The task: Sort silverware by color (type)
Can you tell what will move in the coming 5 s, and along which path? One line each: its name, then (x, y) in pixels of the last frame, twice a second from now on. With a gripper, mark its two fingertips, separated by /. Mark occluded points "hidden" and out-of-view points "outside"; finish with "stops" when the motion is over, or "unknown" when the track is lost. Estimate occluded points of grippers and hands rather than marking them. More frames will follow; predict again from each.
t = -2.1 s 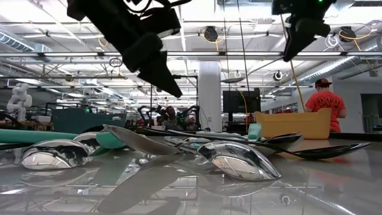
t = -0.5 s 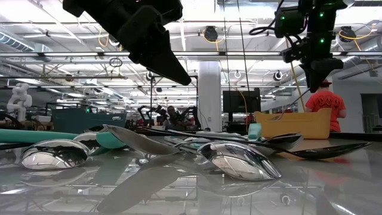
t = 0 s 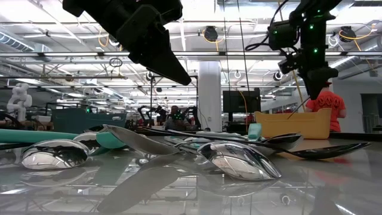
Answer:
robot's left gripper: (189, 83)/(190, 83) (192, 81)/(193, 79) (198, 73)/(201, 70) (181, 79)/(180, 76) (152, 96)/(149, 94) (160, 94)/(159, 93) (169, 99)/(168, 99) (170, 103)/(169, 102) (171, 106)/(172, 104) (168, 128)/(169, 131) (163, 134)/(164, 137)
robot's right gripper: (309, 104)/(307, 102) (306, 101)/(303, 94) (298, 69)/(298, 70) (285, 62)/(274, 69) (289, 92)/(270, 94) (277, 98)/(260, 99) (277, 98)/(260, 98) (278, 98)/(260, 99) stops

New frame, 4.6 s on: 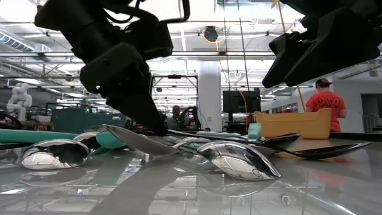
silver spoon: (224, 143) (224, 143) (224, 143) (224, 143) (227, 141) (234, 116) (245, 109) (195, 29) hidden hidden hidden
glossy black spoon: (275, 147) (275, 147) (275, 147) (275, 147) (277, 148) (284, 146) (286, 149) (288, 150) stops
shiny silver spoon: (230, 157) (229, 157) (226, 158) (225, 158) (235, 157) (239, 156) stops
large silver spoon: (156, 144) (156, 144) (158, 145) (158, 145) (167, 145) (178, 146) (169, 144) (166, 143) stops
teal utensil: (239, 136) (239, 136) (239, 136) (239, 136) (240, 136) (260, 128) (327, 143) (302, 141) (293, 140) stops
silver spoon: (260, 141) (260, 141) (260, 141) (260, 141) (257, 142) (261, 134) (277, 142) (290, 144) stops
robot's left gripper: (165, 132)/(166, 134) (163, 135)/(163, 138) (166, 137)/(166, 140) (166, 139)/(166, 142) (169, 136)/(168, 137) (173, 101)/(173, 103) (173, 82)/(173, 83) (179, 54)/(181, 56) (174, 2)/(179, 4) outside outside
robot's right gripper: (279, 100)/(261, 100) (279, 100)/(261, 100) (279, 100)/(261, 100) (279, 100)/(261, 100) (279, 100)/(261, 100) (279, 100)/(261, 100) (279, 100)/(260, 100) (251, 71)/(248, 71) (226, 18)/(229, 25) outside outside

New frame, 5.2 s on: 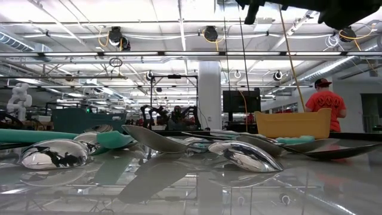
silver spoon: hidden hidden (233, 11) (281, 48) (269, 48) (268, 46) (257, 41) (245, 36) (237, 31) (242, 25) (243, 25)
robot's left gripper: outside outside outside outside outside (265, 11)/(272, 9) (258, 11)/(259, 11) (225, 7)/(225, 7) (221, 6)/(222, 6) outside outside
robot's right gripper: outside outside (231, 11)/(231, 11) (271, 54)/(271, 54) (260, 58)/(260, 58) (259, 55)/(259, 55) (252, 38)/(251, 41) (251, 46)/(254, 44) (239, 50)/(244, 47) (237, 52)/(239, 50) (239, 51)/(239, 51)

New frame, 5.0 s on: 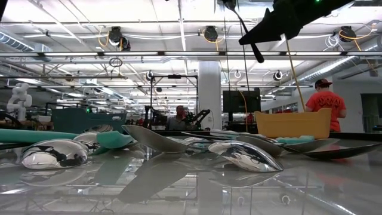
silver spoon: (243, 25) (244, 26) (250, 31) (267, 57) (288, 86) (292, 102) (294, 113) hidden hidden hidden hidden
robot's left gripper: outside outside (161, 19)/(173, 22) (216, 20)/(226, 13) (229, 47)/(233, 39) (230, 43)/(234, 35) (230, 43)/(233, 35) (230, 43)/(233, 35) (223, 48)/(227, 39) (208, 52)/(213, 38) (180, 60)/(182, 49)
robot's right gripper: (239, 51)/(239, 51) (241, 50)/(241, 50) (251, 51)/(251, 51) (271, 71)/(271, 71) (294, 98)/(294, 98) (299, 113)/(299, 113) (301, 122)/(301, 122) (300, 115)/(300, 112) (286, 80)/(286, 81) (289, 76)/(284, 80) (302, 88)/(289, 90)

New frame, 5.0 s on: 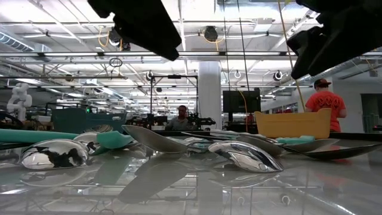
glossy black spoon: (289, 150) (289, 150) (289, 150) (290, 150) (293, 150) (295, 140) (294, 114) (293, 89) (291, 59) (248, 1) (231, 2)
robot's left gripper: (180, 60)/(182, 49) (195, 92)/(199, 90) (233, 92)/(236, 95) (240, 137)/(239, 155) (239, 150)/(237, 162) (238, 155)/(236, 161) (243, 143)/(243, 144) (244, 97)/(244, 97) (251, 20)/(251, 20) outside outside
robot's right gripper: (302, 88)/(289, 90) (312, 86)/(295, 89) (308, 78)/(290, 82) (309, 79)/(290, 83) (309, 80)/(291, 83) (309, 80)/(291, 83) (309, 79)/(291, 83) (315, 87)/(298, 90) (312, 85)/(297, 87) (297, 61)/(278, 65) (302, 78)/(283, 81)

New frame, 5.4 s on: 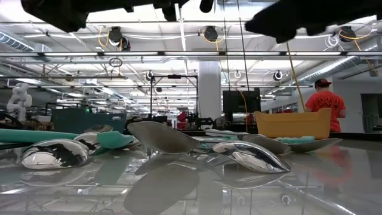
glossy black spoon: (207, 2) (214, 3) (217, 4) (218, 3) (218, 3) (222, 3) (231, 4) (237, 10) (241, 15) (243, 17) (244, 18)
robot's left gripper: outside outside outside outside outside outside outside (227, 13)/(234, 4) (237, 11)/(247, 6) (237, 19)/(248, 14) (241, 18)/(246, 15)
robot's right gripper: (249, 36)/(243, 41) (222, 34)/(220, 38) (219, 37)/(216, 41) (220, 23)/(216, 30) (219, 18)/(216, 24) (218, 16)/(216, 18) (219, 29)/(219, 29) (240, 56)/(240, 56) (235, 59)/(235, 59) (239, 61)/(239, 61) (240, 62)/(240, 62)

